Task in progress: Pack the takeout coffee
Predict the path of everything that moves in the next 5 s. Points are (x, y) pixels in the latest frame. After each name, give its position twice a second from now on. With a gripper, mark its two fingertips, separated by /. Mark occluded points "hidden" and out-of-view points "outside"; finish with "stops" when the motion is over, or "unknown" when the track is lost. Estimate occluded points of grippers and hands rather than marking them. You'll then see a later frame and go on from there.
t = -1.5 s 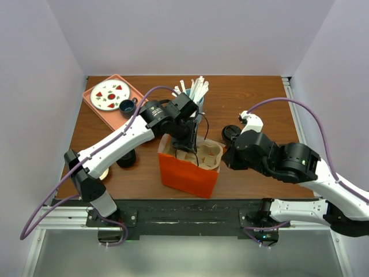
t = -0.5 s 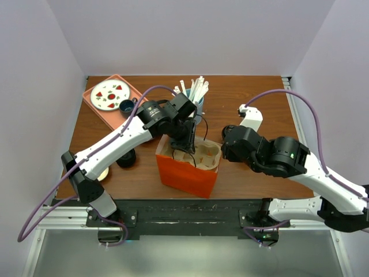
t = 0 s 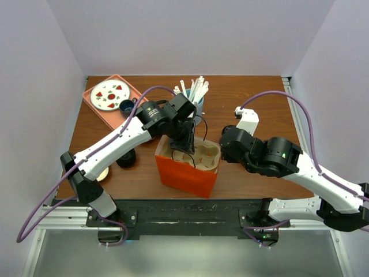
orange paper bag: (189, 166) (189, 166) (189, 166) (188, 166) (187, 166) (182, 161) (177, 153) (176, 149) (178, 150) stops
cardboard cup carrier: (193, 154) (193, 154) (193, 154) (193, 155) (189, 159) (183, 157) (179, 149) (179, 148) (181, 152) stops
robot's left gripper: (188, 151)/(193, 151) (187, 151)/(193, 152) (187, 151)/(192, 152) (186, 151)/(191, 152) (183, 151)/(192, 152) (184, 145)/(197, 147) (175, 136)/(187, 135) (178, 137)/(190, 136) (179, 137)/(191, 136) (179, 141)/(190, 140) (165, 154)/(181, 154)
robot's right gripper: (222, 148)/(227, 148) (222, 145)/(228, 146) (223, 145)/(228, 145) (227, 146)/(231, 146) (221, 144)/(229, 144) (216, 146)/(225, 146) (210, 153)/(220, 152) (201, 146)/(213, 146) (200, 146)/(212, 146) (207, 148)/(207, 148) (206, 144)/(206, 144)

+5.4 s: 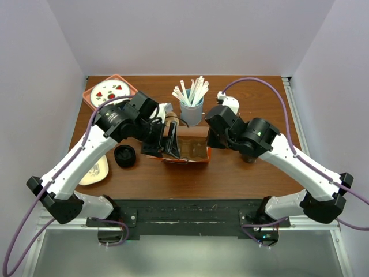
orange paper bag: (179, 145) (186, 144) (179, 143) (178, 142) (179, 142) (180, 141) (181, 146) (181, 156) (181, 157) (185, 159) (188, 165)
cardboard cup carrier: (184, 149) (184, 148) (183, 146) (183, 146) (183, 146) (184, 146) (184, 151) (183, 161) (183, 163) hidden (189, 171)
robot's left gripper: (162, 156)/(179, 157) (161, 153)/(178, 154) (148, 127)/(162, 124) (140, 130)/(147, 129) (147, 128)/(154, 128) (153, 126)/(153, 126) (152, 144)/(159, 143) (148, 143)/(158, 142) (152, 148)/(152, 148) (150, 144)/(156, 143) (140, 132)/(161, 129)
robot's right gripper: (208, 139)/(208, 139) (206, 139)/(207, 139) (206, 140)/(206, 140) (206, 139)/(206, 139) (206, 140)/(206, 140) (204, 130)/(204, 130) (209, 142)/(213, 142) (206, 137)/(213, 137) (210, 141)/(210, 141) (213, 141)/(214, 141) (217, 137)/(223, 138)

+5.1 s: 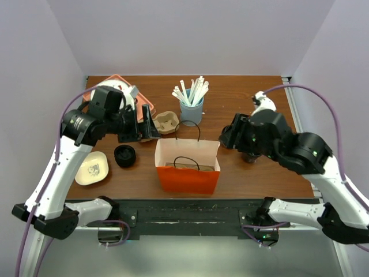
orange paper bag: (187, 166) (187, 166) (190, 165) (191, 155) (191, 154) (187, 152) stops
cardboard cup carrier: (189, 171) (189, 171) (190, 170) hidden hidden (189, 158) (190, 156) (191, 156) (190, 157) (189, 157) hidden
robot's left gripper: (141, 138)/(159, 136) (152, 159)/(163, 158) (163, 151)/(163, 151) (166, 140)/(167, 140) (157, 140)/(165, 141) (161, 140)/(161, 140) (162, 135)/(162, 135) (162, 140)/(162, 140) (162, 142)/(162, 142) (162, 143)/(162, 143) (159, 141)/(165, 142)
robot's right gripper: (220, 137)/(233, 139) (218, 137)/(240, 139) (217, 139)/(239, 139) (219, 131)/(240, 130) (228, 112)/(247, 114) (233, 124)/(250, 125) (230, 129)/(247, 129) (227, 129)/(245, 127) (225, 130)/(243, 127) (224, 134)/(241, 130) (226, 133)/(240, 130)

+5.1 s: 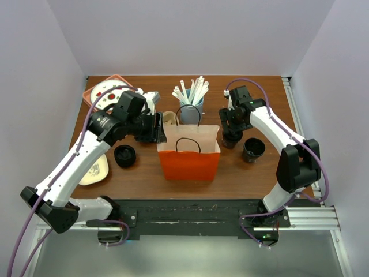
orange paper bag: (189, 152) (189, 152) (193, 152) (195, 152) (190, 151) (190, 154) (190, 156) (188, 162) stops
black lidded coffee cup: (231, 137) (236, 129) (226, 97) (218, 126) (200, 146) (193, 152) (191, 159) hidden hidden hidden hidden
robot's left gripper: (156, 138)/(166, 139) (156, 136)/(160, 137) (165, 137)/(165, 137) (168, 135)/(168, 135) (166, 136)/(166, 136) (163, 141)/(163, 141) (157, 145)/(163, 146) (160, 142)/(160, 142) (162, 152)/(162, 152) stops
robot's right gripper: (226, 133)/(240, 130) (230, 126)/(246, 123) (225, 98)/(243, 91) (225, 128)/(236, 114) (205, 148)/(214, 133) (189, 157)/(198, 140) (191, 166)/(198, 147) (188, 173)/(195, 154) (192, 173)/(198, 154) (194, 171)/(200, 151) (196, 170)/(202, 150)

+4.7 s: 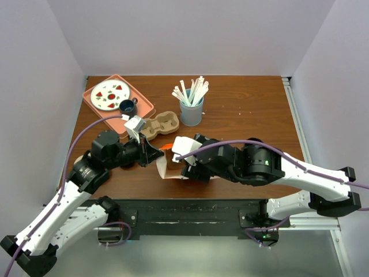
robot's left gripper: (164, 152)/(164, 152) (163, 155)/(163, 155) (161, 160)/(165, 162) (158, 161)/(162, 163) (157, 153)/(163, 155) (159, 155)/(159, 155) (160, 158)/(160, 158) (162, 165)/(162, 165) (162, 168)/(162, 168) stops
robot's right gripper: (193, 167)/(200, 147) (198, 174)/(203, 156) (198, 174)/(202, 155) (197, 179)/(199, 161) (197, 175)/(201, 157) (198, 176)/(201, 157) (196, 175)/(198, 157) (199, 179)/(200, 161) (198, 173)/(200, 156) stops

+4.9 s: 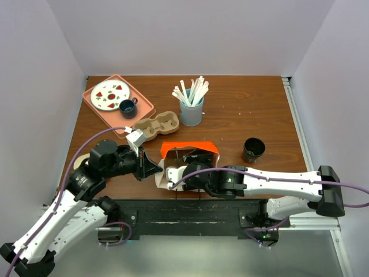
robot's left gripper: (162, 168)/(162, 168) (162, 169)/(162, 169) (162, 171)/(162, 171) (163, 171)/(163, 171) (163, 169)/(163, 169) (163, 169)/(163, 169) (163, 169)/(163, 169) (163, 168)/(163, 168) (163, 168)/(163, 168) (163, 166)/(163, 166) (163, 161)/(163, 161)
robot's right gripper: (198, 170)/(198, 154) (196, 170)/(196, 154) (195, 169)/(195, 153) (196, 168)/(196, 152) (198, 170)/(197, 154) (199, 169)/(199, 153) (197, 166)/(197, 151) (197, 164)/(197, 149) (195, 163)/(196, 148) (196, 166)/(196, 146) (196, 167)/(196, 146)

